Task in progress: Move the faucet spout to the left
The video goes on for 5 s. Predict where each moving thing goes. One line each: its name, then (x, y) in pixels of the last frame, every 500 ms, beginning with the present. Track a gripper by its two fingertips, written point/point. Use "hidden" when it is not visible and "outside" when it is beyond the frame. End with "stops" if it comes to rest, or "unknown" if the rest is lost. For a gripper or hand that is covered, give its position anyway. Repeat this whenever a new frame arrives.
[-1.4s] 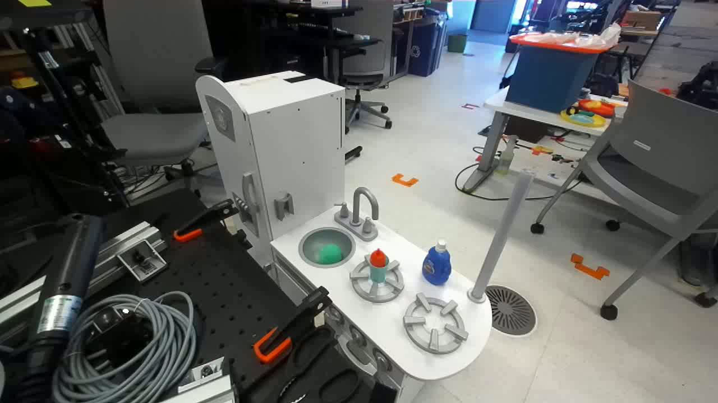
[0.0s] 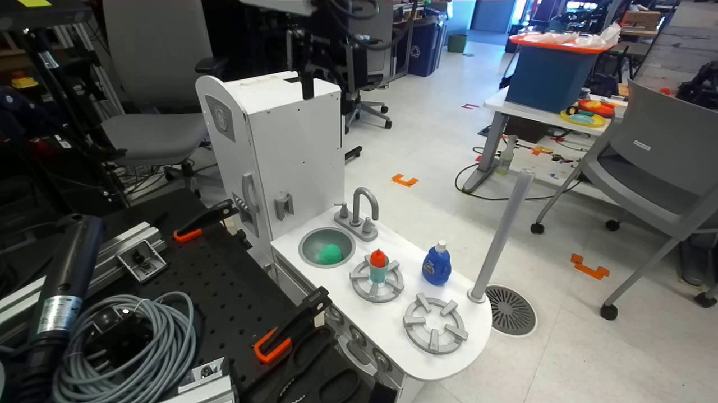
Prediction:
gray curved faucet spout: (365, 203) (365, 203) (365, 203) (365, 203) (365, 203) (365, 203) (365, 203) (356, 206) (349, 205) (345, 202) (342, 200)
gripper: (346, 111)/(310, 97) (376, 176)/(343, 166) (379, 199)/(347, 191) (376, 200)/(344, 196) (381, 202)/(349, 203) (383, 200)/(352, 202) (378, 199)/(348, 202) (360, 209)/(330, 208) (345, 209)/(316, 204) (332, 202)/(305, 191) (322, 196)/(299, 177)

